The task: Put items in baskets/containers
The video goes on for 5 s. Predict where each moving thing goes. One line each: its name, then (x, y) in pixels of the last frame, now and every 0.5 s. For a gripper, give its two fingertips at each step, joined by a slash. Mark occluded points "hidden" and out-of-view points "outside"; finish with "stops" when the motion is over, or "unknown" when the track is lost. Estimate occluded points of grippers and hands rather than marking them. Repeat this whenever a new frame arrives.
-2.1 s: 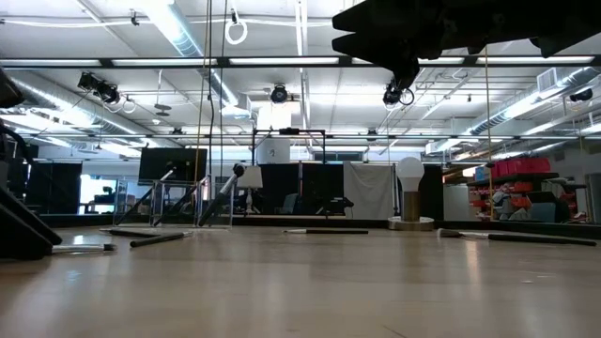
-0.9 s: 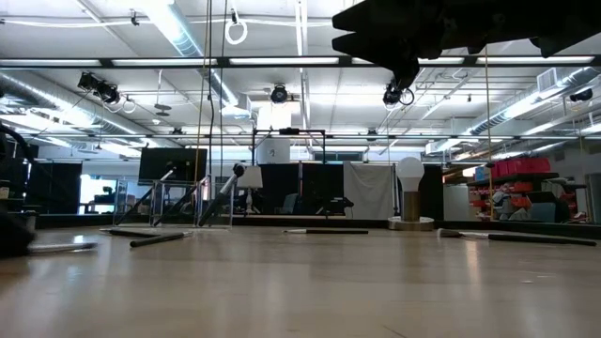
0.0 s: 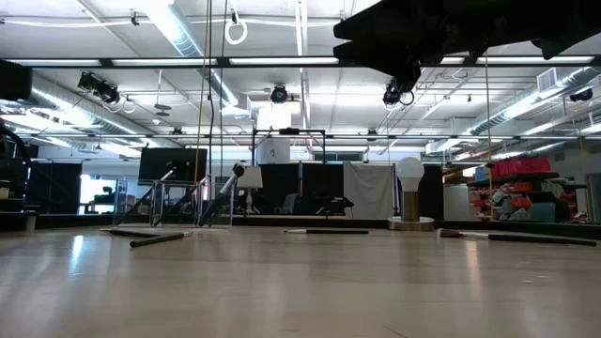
thin black makeup brush: hidden hidden hidden hidden (23, 238) (52, 242) (59, 243) stops
robot's left gripper: outside outside outside outside outside (48, 252)/(49, 251) (48, 250)/(48, 245) (58, 225)/(49, 226) (70, 248)/(64, 252) (56, 258)/(50, 262) (54, 257)/(53, 257)
robot's right gripper: (335, 32)/(334, 51) (335, 34)/(334, 53) (335, 34)/(334, 53) (336, 36)/(335, 55) (339, 37)/(337, 56) (339, 37)/(337, 55) (338, 34)/(336, 53) (336, 23)/(334, 43) (335, 21)/(334, 42) (335, 21)/(334, 42) (338, 16)/(336, 38)

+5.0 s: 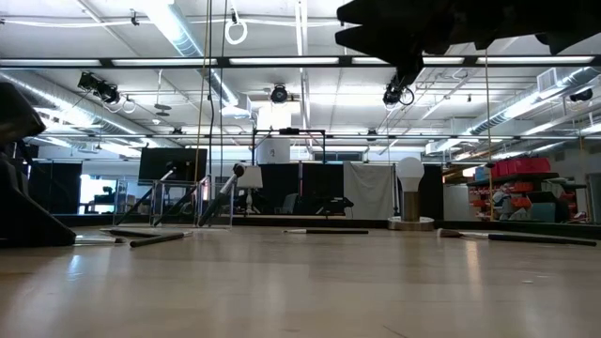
thin black makeup brush: (59, 243) (61, 234) (76, 192) (98, 142) (128, 120) (157, 98) (233, 108) (235, 127) (229, 121) (193, 110) (157, 146)
robot's left gripper: (54, 257)/(53, 257) (57, 242)/(57, 242) (93, 194)/(93, 193) (163, 101)/(163, 99) (210, 71)/(210, 70) (210, 72)/(210, 70) (237, 104)/(239, 92) (279, 108)/(281, 104) (268, 120)/(268, 119) (218, 92)/(219, 91) (190, 142)/(191, 142)
robot's right gripper: (338, 16)/(336, 38) (338, 18)/(336, 39) (338, 20)/(336, 41) (274, 92)/(279, 117) (220, 61)/(233, 91) (224, 64)/(225, 66) (264, 58)/(265, 58) (267, 68)/(267, 69) (296, 79)/(300, 84) (326, 94)/(332, 97) (323, 91)/(328, 94)

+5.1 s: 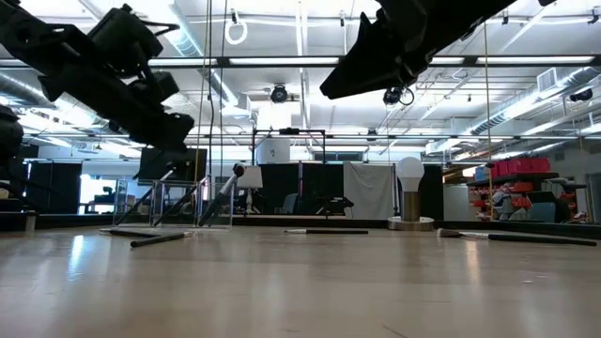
thin black makeup brush: (150, 153) (144, 183) stops
robot's left gripper: (185, 148)/(187, 148) (179, 156)/(182, 157) (200, 91)/(204, 88) (76, 139)/(76, 139) outside outside outside outside outside outside outside
robot's right gripper: (323, 91)/(328, 94) (322, 85)/(327, 89) (322, 85)/(327, 89) (320, 82)/(325, 85) (322, 78)/(326, 82) (325, 74)/(328, 78) (330, 66)/(333, 71) (328, 54)/(331, 59) (324, 49)/(326, 55) (323, 50)/(326, 55) (318, 45)/(321, 50)

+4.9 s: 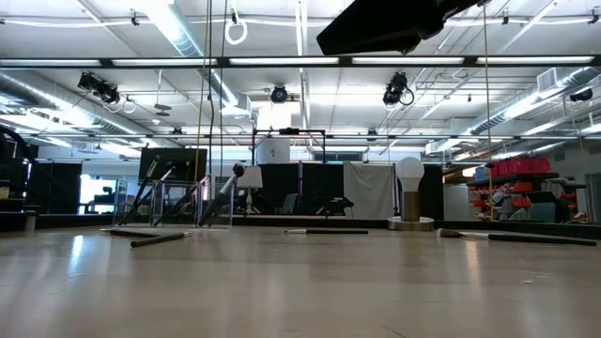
flat makeup brush with wide silver ferrule: hidden hidden hidden (26, 245) (25, 245) (17, 244) (15, 243) (26, 232) (56, 188) (109, 165) (161, 142)
robot's left gripper: outside outside outside (25, 237)/(24, 238) (72, 192)/(73, 191) (5, 249)/(15, 253) outside outside (97, 160)/(97, 159) (171, 70)/(172, 69) (194, 79)/(195, 77)
robot's right gripper: (319, 45)/(322, 50) (315, 41)/(319, 47) (316, 42)/(319, 48) (316, 43)/(319, 48) (316, 43)/(319, 49) (317, 44)/(320, 50) (317, 45)/(320, 50) (316, 43)/(319, 49) (299, 67)/(300, 75) (208, 62)/(215, 89) (211, 62)/(212, 65)

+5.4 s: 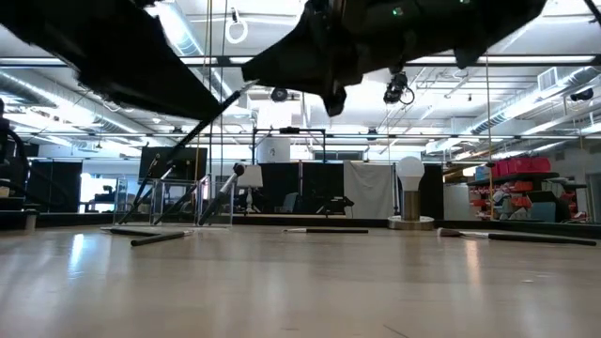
flat makeup brush with wide silver ferrule: (204, 124) (216, 132) (220, 133) (198, 127) (186, 153) (176, 177) (176, 197) stops
makeup brush with fluffy brown bristles: (498, 236) (498, 236) (498, 236) (498, 236) (498, 236) (498, 236) (498, 236) (498, 236) (494, 224) (477, 168) (459, 112)
robot's left gripper: (218, 119)/(222, 114) (253, 132)/(257, 130) (245, 129)/(246, 128) (220, 104)/(221, 104) (203, 144)/(205, 145) (191, 165)/(193, 166) (188, 169)/(194, 169) (216, 129)/(225, 125) (240, 58)/(238, 47) (254, 74)/(251, 64) (250, 85)/(247, 76)
robot's right gripper: (245, 74)/(246, 75) (256, 87)/(256, 88) (286, 95)/(289, 99) (312, 88)/(315, 93) (310, 80)/(313, 85) (310, 79)/(313, 84) (316, 93)/(318, 97) (404, 110)/(405, 114) (475, 215)/(483, 210) (484, 244)/(491, 242) (472, 237)/(472, 237)

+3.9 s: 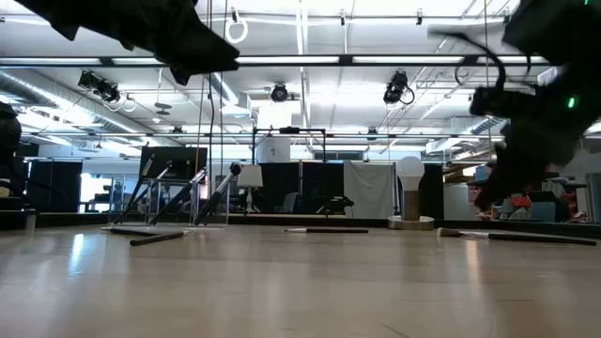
makeup brush with fluffy brown bristles: (498, 236) (480, 180) (463, 124) (445, 68) hidden hidden hidden (292, 23) (253, 74) (223, 129) (217, 165)
robot's left gripper: (239, 65)/(239, 55) (253, 68)/(250, 57) (252, 83)/(248, 75) (271, 74)/(267, 65) outside outside outside outside (243, 75)/(243, 75) (235, 131)/(236, 131) (227, 159)/(228, 159)
robot's right gripper: (475, 205)/(479, 201) (480, 240)/(490, 237) (480, 243)/(480, 243) (424, 59)/(424, 60) outside outside outside outside/(371, 6) (377, 29)/(372, 45) stops

